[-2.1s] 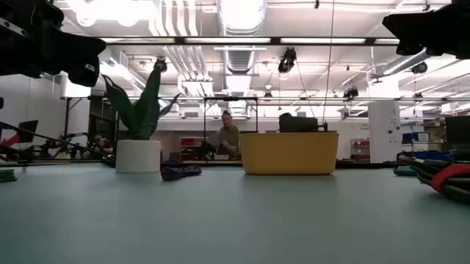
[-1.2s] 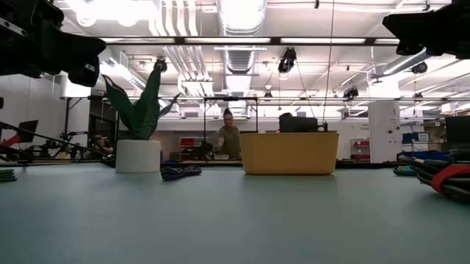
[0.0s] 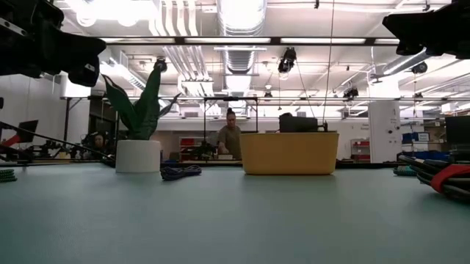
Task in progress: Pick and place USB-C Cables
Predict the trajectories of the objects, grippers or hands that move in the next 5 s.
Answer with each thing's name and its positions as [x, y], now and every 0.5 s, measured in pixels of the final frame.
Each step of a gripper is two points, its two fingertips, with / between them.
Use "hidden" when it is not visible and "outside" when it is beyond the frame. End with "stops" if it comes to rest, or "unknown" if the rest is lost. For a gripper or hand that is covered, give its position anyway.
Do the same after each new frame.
robot's left gripper: [103, 52]/[102, 51] [103, 52]/[102, 51] [103, 26]/[103, 26] [110, 30]/[110, 30] [121, 16]/[121, 16] outside outside outside outside outside outside
robot's right gripper: [382, 35]/[379, 35] [382, 35]/[379, 35] [381, 33]/[379, 36] [381, 33]/[379, 36] [375, 15]/[373, 19] [356, 28]/[355, 32] [347, 48]/[348, 51] [349, 59]/[350, 62] [406, 69]/[408, 73] [458, 69]/[462, 72] [468, 98]/outside

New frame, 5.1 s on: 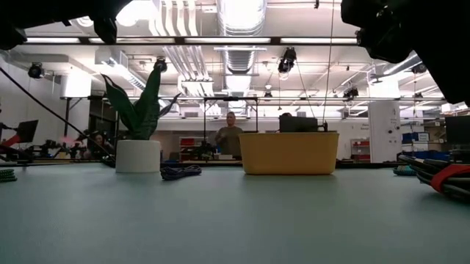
black coiled cable with red strap: [451, 178] [451, 178] [451, 178] [451, 178] [451, 178] [452, 178] [455, 177] [455, 168] [449, 148] [421, 117] [352, 99]
robot's right gripper: [466, 98]/outside [443, 113]/outside [438, 156]/outside [426, 159]/outside [426, 161]/outside [428, 175]/outside [436, 188]/outside [446, 186]/[464, 186] [441, 155]/[455, 155] [404, 126]/[414, 128] [324, 102]/[331, 105]

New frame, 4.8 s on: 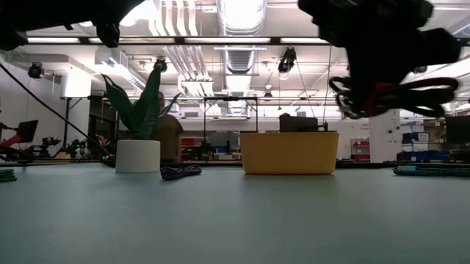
black coiled cable with red strap: [391, 98] [293, 102] [211, 57] [195, 26] [215, 48] [236, 70] [252, 75] [253, 83] [269, 97] [281, 109] [281, 117]
robot's left gripper: outside [154, 4]/[154, 3] [157, 13]/[157, 13] [156, 12]/[156, 12] [157, 15]/[157, 15] [156, 12]/[156, 12] [155, 9]/[155, 9] [154, 4]/[154, 4] stops
robot's right gripper: [359, 105]/[367, 108] [275, 104]/[281, 107] [198, 50]/[202, 55] [188, 10]/[191, 13] [206, 38]/[208, 40] [229, 69]/[231, 71] [247, 73]/[249, 75] [242, 82]/[244, 84] [269, 102]/[270, 104] [280, 109]/[279, 110] [280, 123]/[278, 123]

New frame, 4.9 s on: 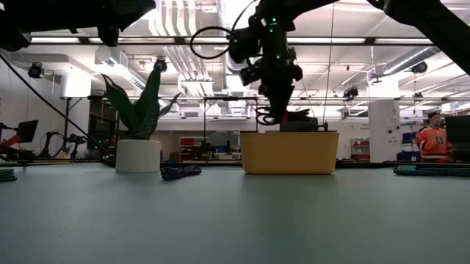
robot's right gripper: [280, 119]/[279, 120] [282, 139]/[280, 139] [286, 150]/[284, 150] [278, 150]/[276, 150] [274, 151]/[273, 151] [272, 151]/[271, 151] [277, 158]/[276, 158] [279, 160]/[277, 159] [279, 159]/[277, 159] [277, 159]/[275, 158] [274, 130]/[274, 129]

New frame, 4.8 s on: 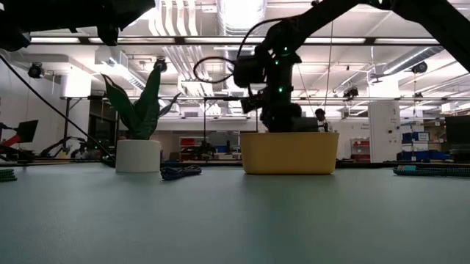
green braided cable bundle: [6, 175] [6, 175] [6, 175] [6, 175] [6, 175] [6, 175] [6, 175] [6, 174] [9, 170] [12, 165] [46, 144]
robot's left gripper: [154, 4]/[154, 4] [155, 5]/[155, 5] [162, 19]/[162, 19] [172, 57]/[172, 57] [38, 126]/[38, 126] outside outside outside outside outside [39, 146]/[38, 145]
robot's right gripper: [276, 150]/[274, 149] [272, 99]/[272, 101] [258, 64]/[258, 67] [268, 66]/[267, 69] [268, 66]/[268, 68] [269, 72]/[269, 73] stops

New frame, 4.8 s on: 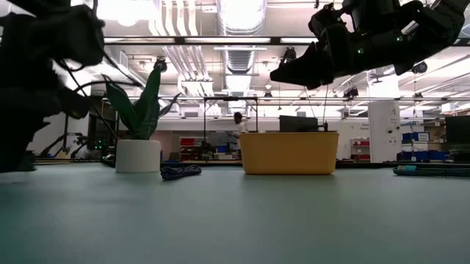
green braided cable bundle: [13, 163] [94, 115] [175, 68] [226, 37] [230, 38] [232, 41] [232, 41] [234, 42] [245, 49] [270, 67] [284, 93]
robot's left gripper: [4, 166]/[4, 166] [119, 95]/[118, 92] outside outside outside outside outside [231, 6]/outside [207, 24]/[206, 20] [193, 26]/[192, 24] [179, 27]/[181, 27]
robot's right gripper: [270, 75]/[269, 76] [270, 75]/[270, 77] [259, 50]/[258, 58] [229, 30]/[230, 39] [229, 29]/[230, 36] [229, 36]/[230, 39] [229, 37]/[229, 38] [229, 37]/[229, 38] [241, 48]/[241, 48] [270, 65]/[270, 65] [285, 98]/[285, 98]

